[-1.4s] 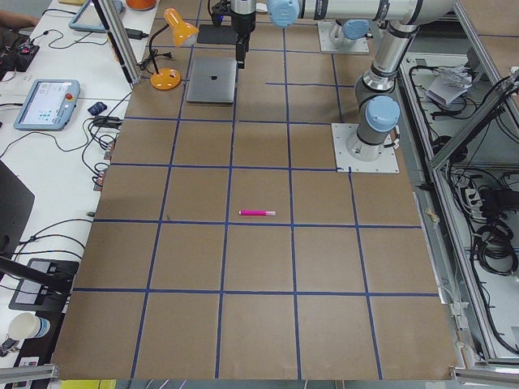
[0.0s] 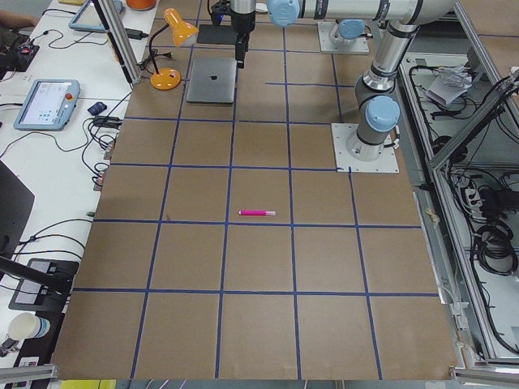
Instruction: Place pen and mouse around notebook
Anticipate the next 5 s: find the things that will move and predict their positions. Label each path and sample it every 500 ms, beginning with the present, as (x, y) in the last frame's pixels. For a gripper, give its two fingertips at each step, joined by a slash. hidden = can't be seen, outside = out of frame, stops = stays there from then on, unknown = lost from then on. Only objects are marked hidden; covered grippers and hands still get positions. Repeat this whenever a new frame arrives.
pink pen: (257, 213) (257, 213) (257, 213) (257, 213) (257, 213) (257, 213) (257, 213) (257, 213) (257, 213) (259, 201) (261, 188)
white computer mouse: (259, 7) (259, 7) (259, 7) (259, 7) (259, 7) (259, 7) (259, 6) hidden (218, 12) (219, 21) (219, 31)
right gripper: (241, 68)/(241, 60) (242, 110)/(242, 101) (244, 152)/(244, 141) (247, 190)/(247, 178) (253, 214)/(253, 202) (256, 220)/(256, 208) (257, 224)/(257, 211) (259, 223)/(259, 211) (259, 219)/(259, 212) (260, 206)/(260, 200) (261, 192)/(261, 186)
left gripper: outside outside outside outside (258, 10)/(258, 3) (258, 10)/(258, 3) (259, 10)/(259, 3) outside (218, 17)/(218, 10) (218, 25)/(218, 18) (218, 34)/(218, 27)

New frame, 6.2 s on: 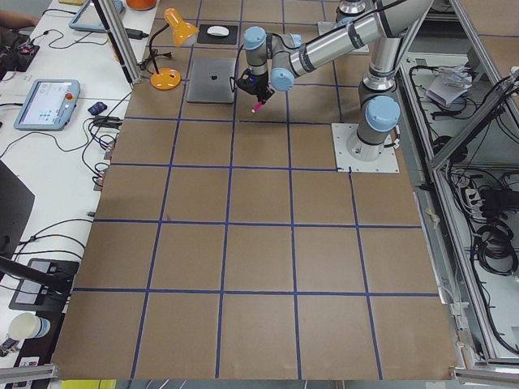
pink pen: (260, 103) (256, 91) (253, 80) (254, 81) (255, 82) stops
right gripper: (263, 104)/(259, 101) (259, 91)/(254, 89) (256, 80)/(251, 79) (257, 81)/(252, 80) (258, 83)/(253, 82) (259, 82)/(253, 82) (259, 81)/(251, 80) (256, 79)/(242, 76) (254, 77)/(239, 72) (254, 76)/(245, 70) (255, 75)/(251, 68)

